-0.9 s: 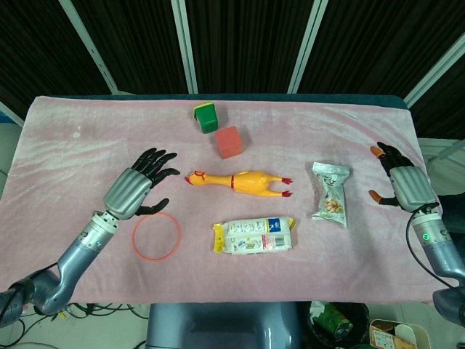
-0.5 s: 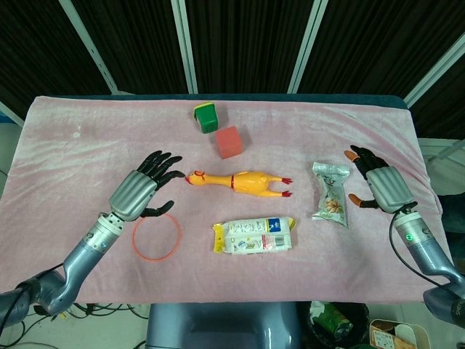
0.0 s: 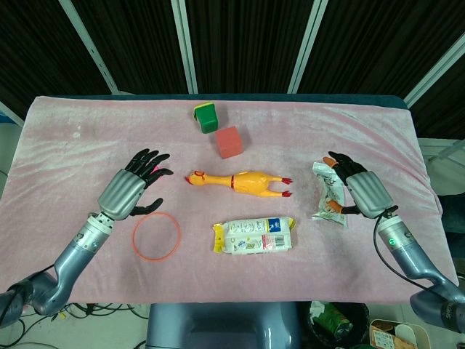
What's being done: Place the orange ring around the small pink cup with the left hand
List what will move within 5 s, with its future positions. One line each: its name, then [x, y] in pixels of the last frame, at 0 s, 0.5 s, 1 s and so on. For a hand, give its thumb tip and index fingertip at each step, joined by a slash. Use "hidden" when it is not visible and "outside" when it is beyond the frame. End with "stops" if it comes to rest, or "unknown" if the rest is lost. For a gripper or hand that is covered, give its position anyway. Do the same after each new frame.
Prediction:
left robot hand: [162, 199]/[173, 173] [121, 196]/[132, 169] [94, 231]/[103, 207] [97, 254]/[104, 237] [119, 255]/[124, 245] [128, 255]/[132, 248] [133, 254]/[136, 249] [135, 252]/[138, 248] [134, 252]/[136, 249] stops
right robot hand: [328, 202]/[323, 159] [353, 205]/[352, 161] [371, 232]/[378, 189] [383, 246]/[394, 203] stops

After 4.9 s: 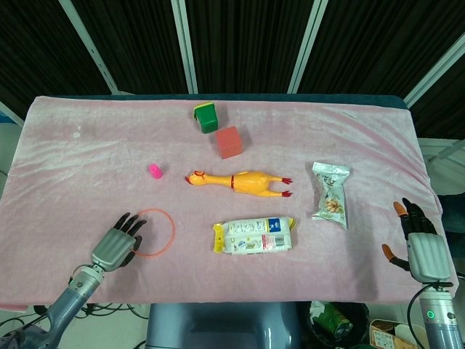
orange ring: [150, 233] [149, 231] [148, 231] [148, 227] [147, 216] [149, 187] [152, 165] [153, 165] [153, 169] stops
left robot hand: [134, 252]/[134, 250] [133, 252]/[134, 249] [132, 251]/[133, 249] [131, 247]/[132, 245] [130, 237]/[131, 235] [134, 210]/[134, 207] [139, 188]/[140, 185] [144, 185]/[144, 182] [148, 189]/[148, 184] [138, 188]/[138, 179] [95, 214]/[93, 190]

